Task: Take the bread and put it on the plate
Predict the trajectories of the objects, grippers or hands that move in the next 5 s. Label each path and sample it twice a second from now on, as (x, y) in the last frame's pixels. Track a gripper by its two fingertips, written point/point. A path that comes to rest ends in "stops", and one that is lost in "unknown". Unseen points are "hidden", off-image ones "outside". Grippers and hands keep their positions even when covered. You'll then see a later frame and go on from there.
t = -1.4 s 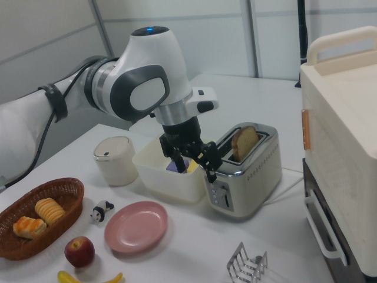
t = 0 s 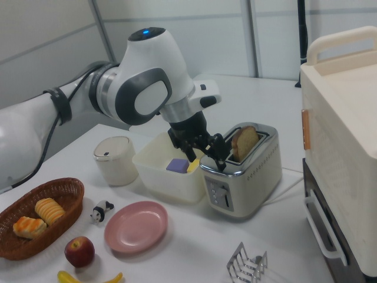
slice of bread: (247, 153) (247, 153) (247, 153) (247, 153) (247, 153) (247, 152) (248, 150) (248, 148) (245, 135) (240, 121) (231, 119)
gripper: (223, 169)/(195, 161) (235, 157)/(210, 146) (236, 143)/(212, 131) (240, 137)/(217, 125) (242, 141)/(221, 129) (239, 138)/(231, 134) (238, 137)/(236, 136) (239, 133)/(238, 132) (235, 111)/(233, 110) (230, 92)/(228, 91) (218, 100)/(217, 99)

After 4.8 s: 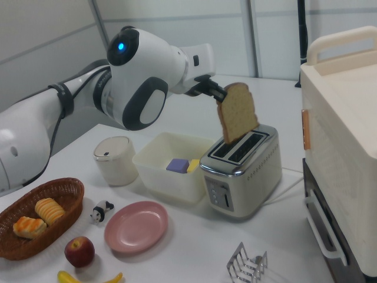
slice of bread: (237, 113) (223, 127) (209, 141) (195, 156) (175, 163) (155, 169) (146, 188) (141, 210) (138, 216) (136, 221) (134, 227)
gripper: (224, 94)/(223, 93) (211, 108)/(209, 107) (194, 128)/(193, 127) (180, 135)/(178, 134) (169, 134)/(167, 133) (146, 144)/(144, 143) (130, 169)/(128, 169) (131, 190)/(129, 190) (130, 196)/(128, 195) (131, 196)/(118, 194) (138, 182)/(112, 178)

